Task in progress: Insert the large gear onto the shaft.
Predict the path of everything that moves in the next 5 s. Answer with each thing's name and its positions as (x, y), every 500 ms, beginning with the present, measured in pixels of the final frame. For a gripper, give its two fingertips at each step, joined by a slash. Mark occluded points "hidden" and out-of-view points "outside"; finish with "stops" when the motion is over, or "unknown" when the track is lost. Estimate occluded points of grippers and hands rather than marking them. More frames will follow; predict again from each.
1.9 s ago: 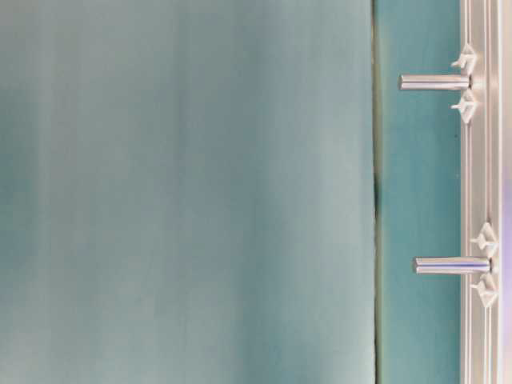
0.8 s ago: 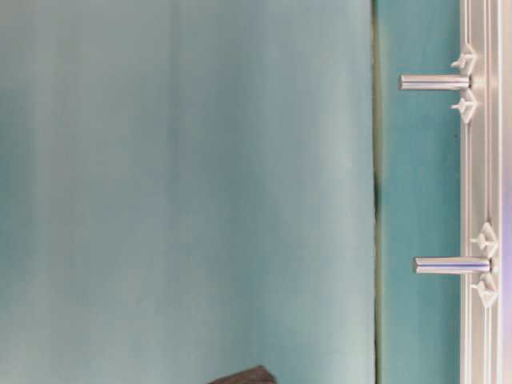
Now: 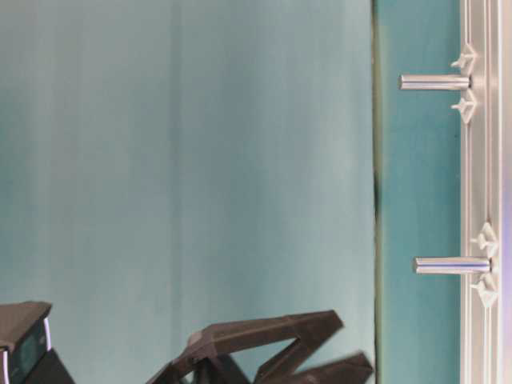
robot's left gripper: (304, 308)/(324, 361) (367, 282)/(399, 322) (481, 256)/outside outside outside outside outside outside outside outside outside

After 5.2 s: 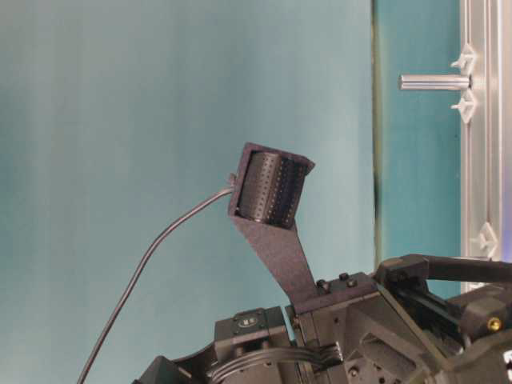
large blue gear: hidden hidden hidden hidden hidden hidden hidden hidden (389, 150) (391, 88) (399, 73)
robot's left gripper: outside outside outside outside outside outside outside (447, 221)/outside (318, 140)/(355, 158) (323, 63)/(366, 69) (338, 54)/(381, 55)

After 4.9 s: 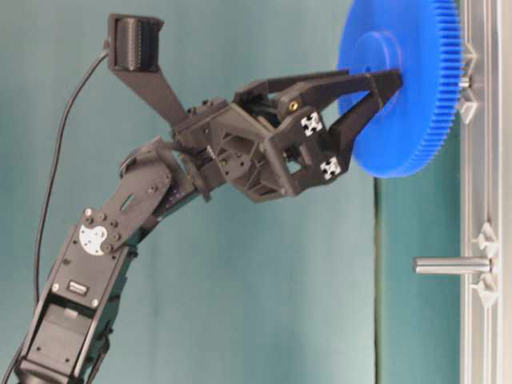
large blue gear: (399, 73) (400, 72) (400, 72) (404, 70) (414, 65) (410, 71) (403, 83) stops
robot's left gripper: (337, 57)/(380, 59) (341, 59)/(382, 60) (341, 72)/(381, 74) (344, 79)/(380, 75) (347, 72)/(386, 61) (351, 87)/(389, 77) (356, 107)/(395, 103) (342, 81)/(380, 71) (339, 73)/(376, 63) stops

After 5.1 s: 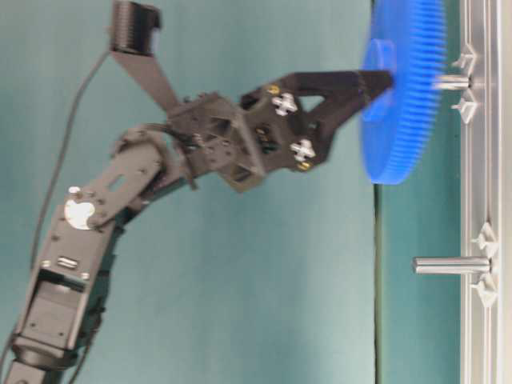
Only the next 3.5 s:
large blue gear: (402, 81) (398, 82) (413, 82) (458, 82) stops
robot's left gripper: (335, 73)/(372, 62) (304, 70)/(336, 60) (350, 63)/(393, 55) (352, 66)/(394, 56) (216, 130)/(231, 126) (190, 212)/(192, 216) (149, 296)/(142, 318) (191, 334)/(192, 370)

